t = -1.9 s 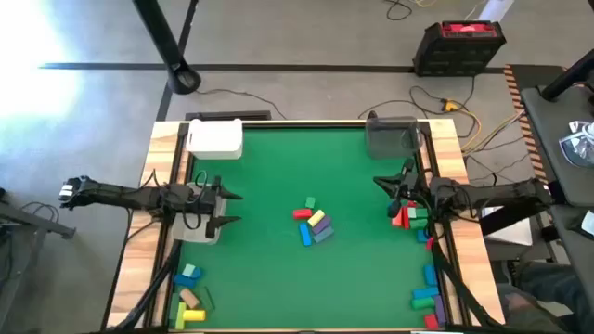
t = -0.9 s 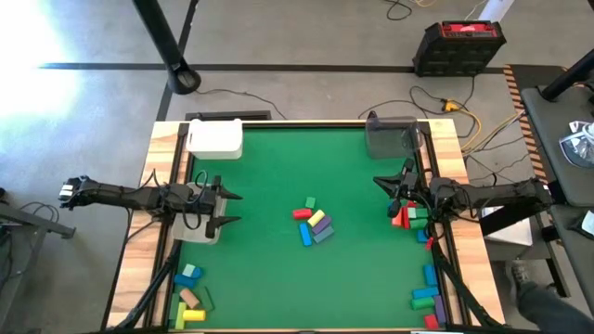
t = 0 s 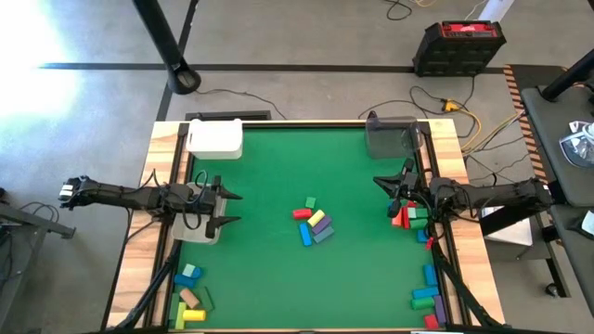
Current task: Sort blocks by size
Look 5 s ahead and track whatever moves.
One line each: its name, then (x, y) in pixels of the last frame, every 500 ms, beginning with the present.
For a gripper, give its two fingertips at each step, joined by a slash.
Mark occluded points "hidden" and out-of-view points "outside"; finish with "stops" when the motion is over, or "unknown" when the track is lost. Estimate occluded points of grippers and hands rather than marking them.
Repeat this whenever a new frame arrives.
left gripper: (243, 198)/(241, 218) (243, 198)/(241, 218) (243, 198)/(241, 218) (243, 198)/(241, 218) (243, 198)/(241, 218) (243, 200)/(240, 220) (235, 229)/(221, 246) (236, 193)/(228, 215) (263, 191)/(261, 209) (288, 200)/(288, 218) (303, 206)/(303, 223)
right gripper: (373, 178)/(374, 180) (373, 178)/(374, 180) (373, 178)/(374, 180) (373, 178)/(374, 180) (373, 178)/(374, 180) (391, 165)/(391, 168) (363, 180)/(364, 183) (342, 219)/(343, 222) (331, 228)/(330, 238) (338, 221)/(337, 235) (343, 217)/(341, 232)

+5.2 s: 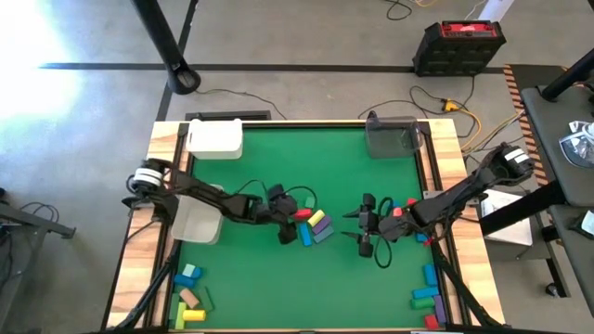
red cylinder: (302, 213) (302, 214) hidden hidden hidden hidden (209, 216) stops
left gripper: (303, 206)/(303, 223) (303, 209)/(303, 220) (268, 211)/(265, 220) (228, 213)/(222, 219) (215, 213)/(206, 215) (217, 213)/(203, 212) (224, 210)/(208, 211) (253, 204)/(246, 213) (299, 211)/(307, 225) (306, 209)/(315, 222) (306, 210)/(312, 219)

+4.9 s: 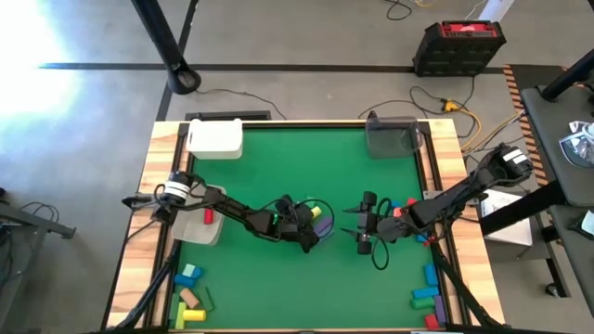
pale yellow cylinder: (313, 214) (303, 210) hidden hidden hidden hidden hidden (213, 212) stops
left gripper: (308, 212)/(315, 220) (299, 207)/(305, 215) (240, 213)/(236, 219) (220, 214)/(211, 212) (219, 211)/(207, 209) (222, 214)/(205, 212) (226, 225)/(211, 228) (212, 272)/(203, 284) (204, 295)/(199, 309) (200, 302)/(197, 315) (197, 308)/(194, 320)

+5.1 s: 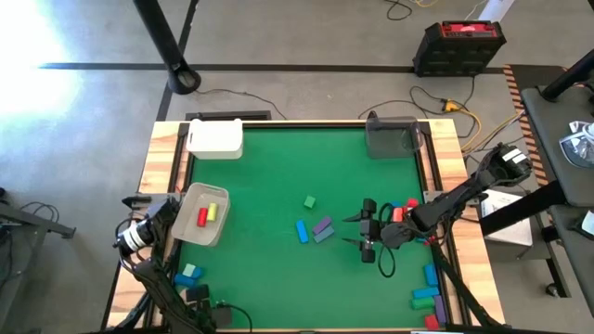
left gripper: (196, 310)/(194, 321) (217, 280)/(213, 290) (225, 252)/(218, 259) (213, 227)/(204, 227) (206, 235)/(195, 235) (203, 264)/(189, 269) (199, 293)/(184, 303) (197, 291)/(181, 303) (199, 294)/(181, 302) (199, 296)/(183, 300) (204, 293)/(194, 297)

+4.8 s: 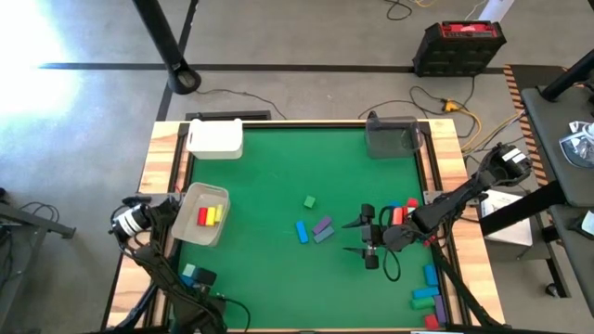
left gripper: (196, 296)/(186, 300) (216, 288)/(206, 292) (228, 230)/(219, 232) (210, 213)/(199, 211) (213, 213)/(198, 210) (216, 228)/(200, 228) (205, 261)/(193, 271) (194, 275)/(186, 291) (190, 271)/(185, 288) stops

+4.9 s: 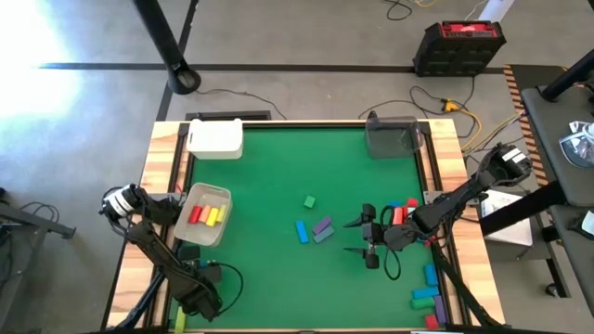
left gripper: (188, 274)/(186, 284) (193, 273)/(189, 283) (198, 272)/(193, 282) (213, 212)/(203, 213) (211, 209)/(201, 206) (214, 212)/(199, 208) (226, 197)/(211, 194) (257, 203)/(262, 216) (260, 199)/(272, 213) stops
right gripper: (343, 226)/(343, 249) (343, 226)/(343, 249) (343, 226)/(343, 249) (344, 228)/(345, 247) (345, 229)/(346, 246) (345, 228)/(346, 247) (356, 216)/(357, 235) (381, 207)/(384, 223) (392, 207)/(405, 210) (395, 211)/(409, 210) (396, 214)/(409, 213)

